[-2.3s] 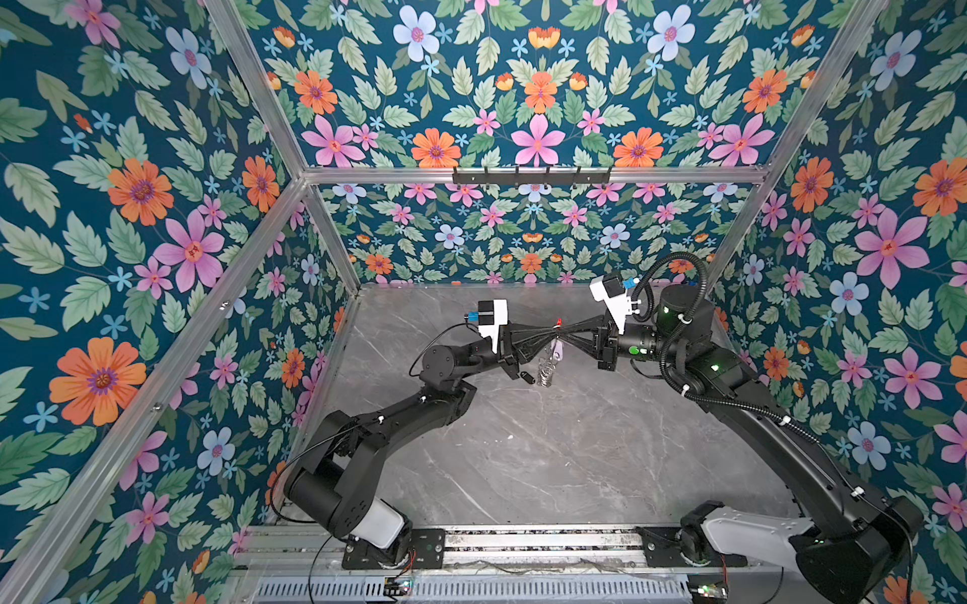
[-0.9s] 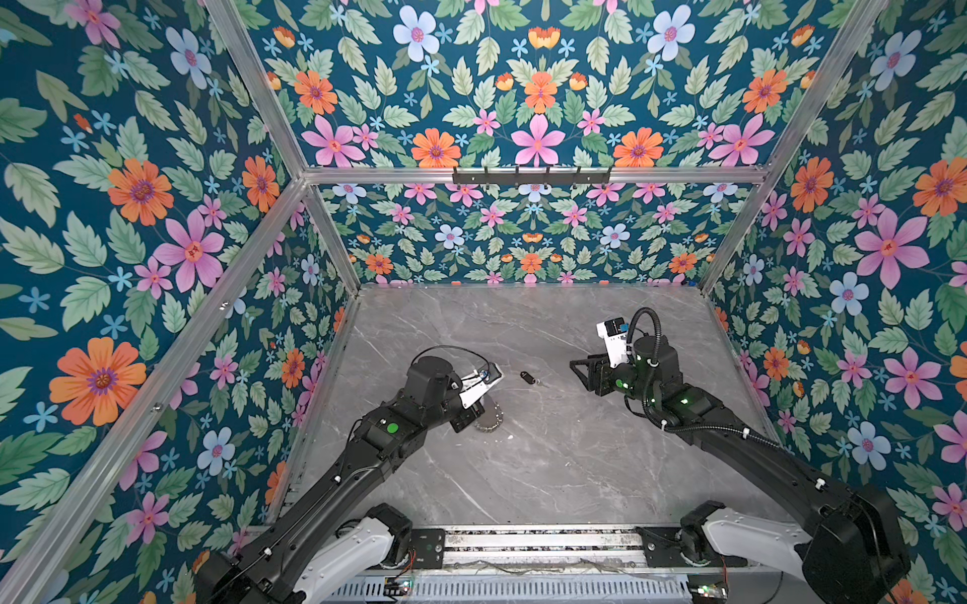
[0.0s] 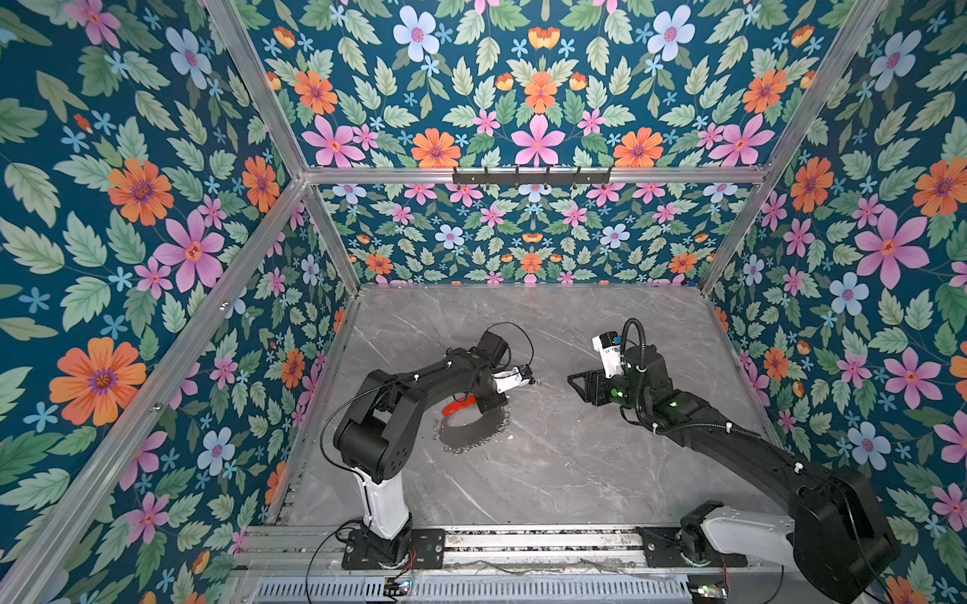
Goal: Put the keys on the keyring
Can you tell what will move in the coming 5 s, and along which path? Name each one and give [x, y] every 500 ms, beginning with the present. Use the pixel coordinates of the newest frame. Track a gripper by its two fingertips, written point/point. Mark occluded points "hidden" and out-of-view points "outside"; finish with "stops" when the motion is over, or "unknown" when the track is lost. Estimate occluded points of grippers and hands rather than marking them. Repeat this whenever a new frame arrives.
robot's left gripper: [498, 402]/[498, 402] [501, 394]/[504, 399] [494, 378]/[507, 387] [492, 389]/[501, 388] [507, 403]/[514, 402] stops
robot's right gripper: [568, 379]/[583, 376] [573, 378]/[588, 376] [584, 396]/[600, 396] [572, 389]/[588, 389] stops

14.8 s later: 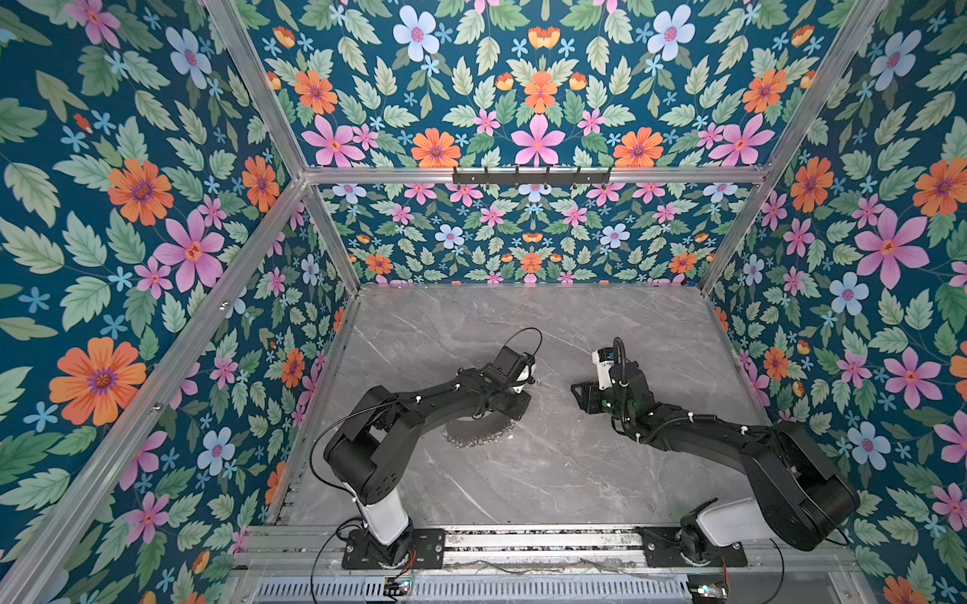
large metal keyring with red handle: [479, 418] [479, 418] [479, 418] [478, 418] [477, 418] [482, 415] [491, 411] [527, 381] [550, 367] [547, 371] [541, 372]
robot's left gripper: [516, 403]/[525, 408] [515, 405]/[524, 413] [513, 408]/[520, 415] [515, 411]/[516, 412] [514, 409]/[514, 409] [514, 407]/[514, 407] [522, 390]/[522, 390] [540, 361]/[540, 361] [552, 341]/[552, 341] stops
robot's right gripper: [572, 388]/[587, 387] [572, 388]/[588, 387] [573, 388]/[588, 387] [573, 388]/[588, 387] [573, 388]/[588, 387] [573, 388]/[588, 387] [575, 385]/[590, 384] [572, 354]/[585, 349] [570, 351]/[577, 346] [565, 347]/[570, 342] [562, 346]/[565, 341]

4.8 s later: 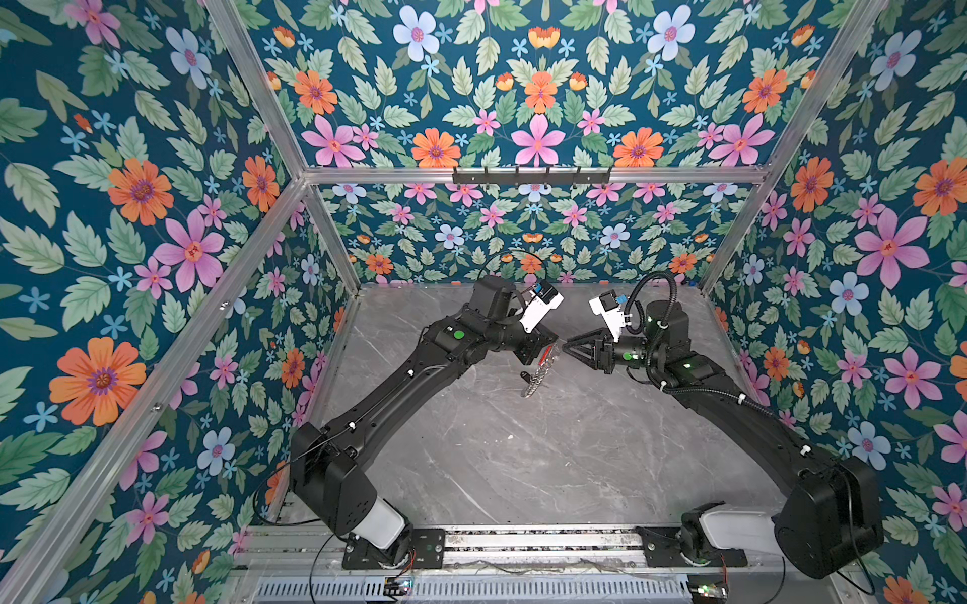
large metal keyring with red handle: [539, 371] [543, 374] [550, 370] [545, 376] [556, 368] [563, 355] [562, 349] [553, 361] [544, 365] [555, 361] [534, 369]
key with lilac head: [542, 362] [541, 362] [540, 364] [536, 364] [550, 362] [565, 358] [566, 355] [559, 356] [554, 354] [551, 356] [529, 361]
robot's left gripper: [558, 339]/[558, 339] [560, 341]/[560, 341] [558, 344]/[558, 344] [557, 343]/[557, 343] [534, 333]/[542, 341] [519, 331]/[533, 341] [538, 333]/[544, 339] [548, 330]/[550, 332] [555, 331]/[556, 332] [553, 334]/[553, 334] [546, 335]/[546, 335]

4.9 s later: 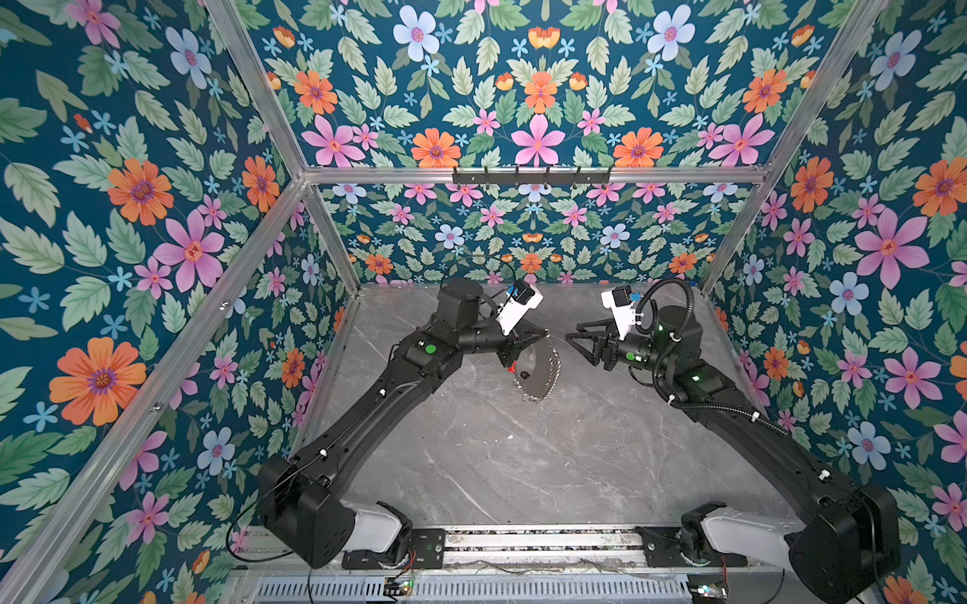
large metal keyring with red handle: [535, 368] [526, 374] [536, 380] [540, 376] [535, 361] [539, 346] [543, 349] [531, 353] [527, 367] [538, 373] [539, 377]
key with lilac head: [530, 361] [523, 364] [530, 370] [536, 371] [545, 352] [554, 341] [547, 341] [547, 342] [531, 357] [535, 364] [538, 365]
robot's left gripper: [547, 334]/[547, 334] [541, 348]/[541, 348] [543, 354]/[543, 354] [543, 354]/[543, 354] [510, 337]/[519, 344] [526, 316]/[533, 324] [536, 315]/[538, 318] [538, 319]/[538, 319] [536, 340]/[536, 340] stops
robot's right gripper: [566, 336]/[576, 328] [552, 352]/[555, 348] [546, 353]/[548, 349] [544, 354]/[544, 354] [548, 337]/[548, 337] [544, 320]/[544, 320] [542, 321]/[542, 321] [548, 327]/[549, 323] [547, 343]/[550, 338] stops

